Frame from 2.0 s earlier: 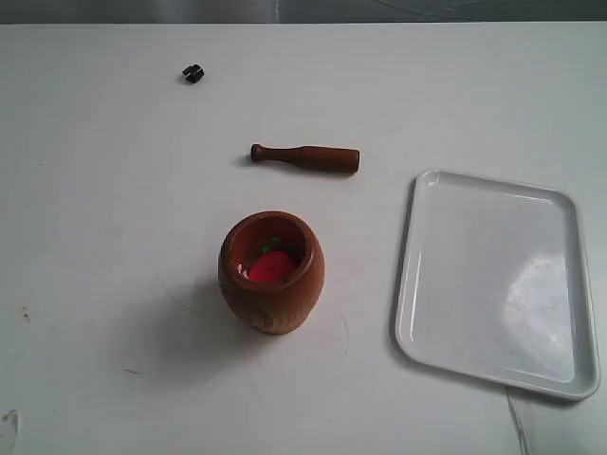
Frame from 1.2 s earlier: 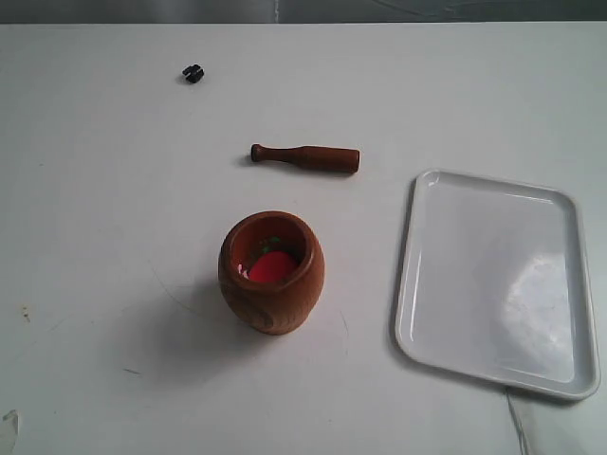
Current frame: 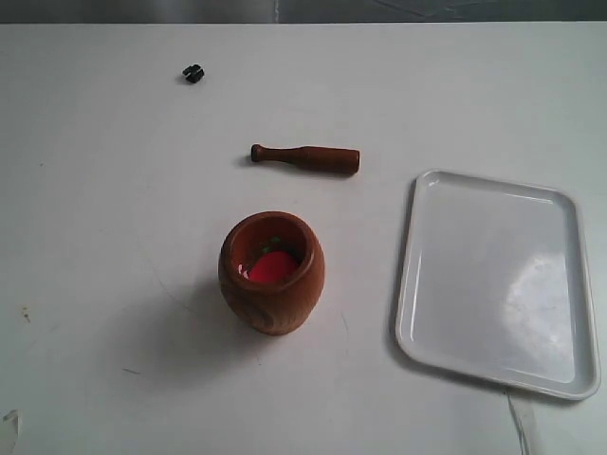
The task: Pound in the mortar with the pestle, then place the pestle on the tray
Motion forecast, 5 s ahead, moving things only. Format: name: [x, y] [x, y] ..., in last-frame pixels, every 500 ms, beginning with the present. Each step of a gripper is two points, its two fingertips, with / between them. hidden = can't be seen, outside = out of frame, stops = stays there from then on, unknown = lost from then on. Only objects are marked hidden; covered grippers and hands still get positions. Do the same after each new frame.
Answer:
brown wooden pestle: [308, 158] [308, 158] [308, 158] [308, 158] [308, 158] [308, 158] [308, 158] [309, 158] [305, 145] [284, 84] [264, 21]
robot's right gripper: outside outside [445, 4]/[445, 4] [360, 79]/[363, 73] [303, 96]/[306, 89] [273, 156]/[282, 114] [280, 171]/[287, 130] [279, 178]/[286, 140] [282, 160]/[284, 146] [233, 64]/[241, 49] outside

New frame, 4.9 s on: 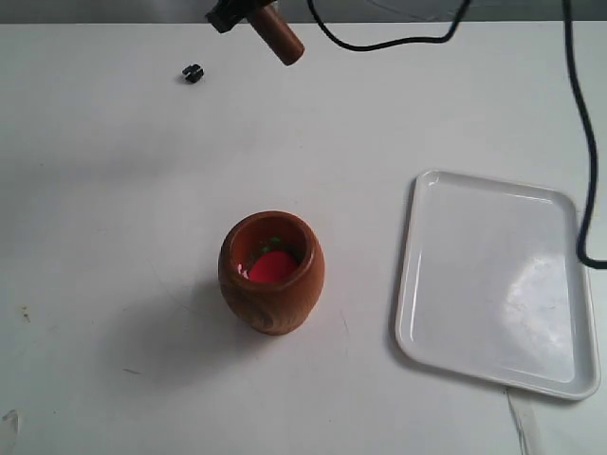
brown wooden pestle: [264, 21] hidden hidden [214, 131] [238, 178] [251, 188] [247, 159] [246, 194] [248, 163] [277, 109] [258, 149]
robot's right gripper: outside outside outside [181, 107]/[202, 77] [216, 174]/[233, 154] [231, 196]/[247, 178] [221, 104]/[242, 80] [228, 200]/[244, 180] [211, 132]/[231, 108] [238, 78]/[261, 50] [218, 207]/[234, 189]

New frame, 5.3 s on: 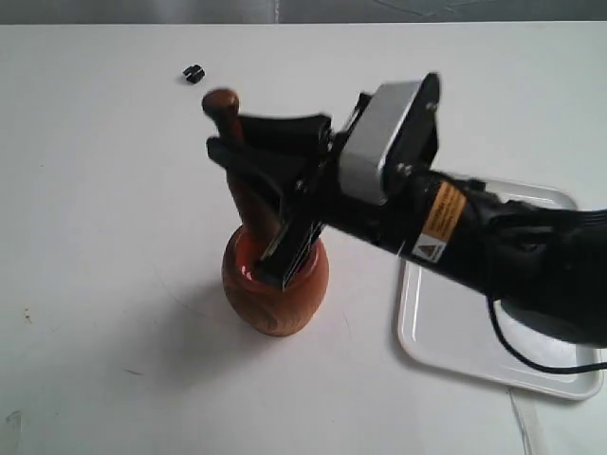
brown wooden pestle: [247, 173] [259, 133] [243, 210] [308, 76] [509, 162] [542, 221] [524, 257] [507, 294] [475, 294] [439, 284] [425, 280]
robot's right gripper: [210, 147]/[228, 124] [218, 117]/[238, 93] [216, 202]/[232, 184] [254, 8]/outside [514, 101]/[541, 76] [500, 226]/[526, 216] [455, 259]/[477, 252] [472, 266]/[494, 261] [448, 258]/[491, 248] [426, 243]/[485, 224] [419, 115]/[477, 97]

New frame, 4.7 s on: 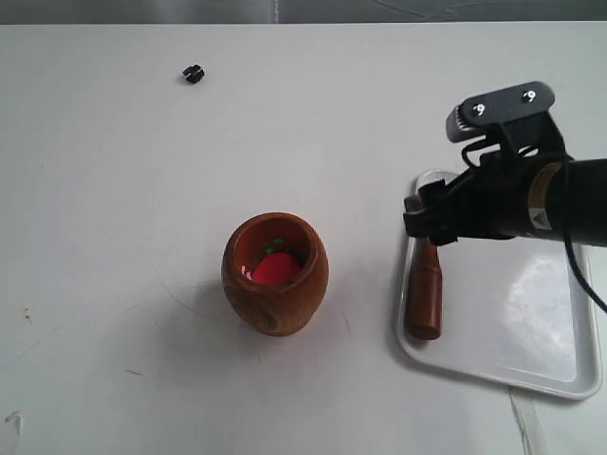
robot's right gripper: [411, 202]/[470, 183] [456, 75]/[488, 59] [585, 180]/[585, 180] [563, 210]/[563, 210] [558, 227]/[558, 227] [562, 246]/[562, 246] [579, 265]/[579, 265] outside outside outside outside

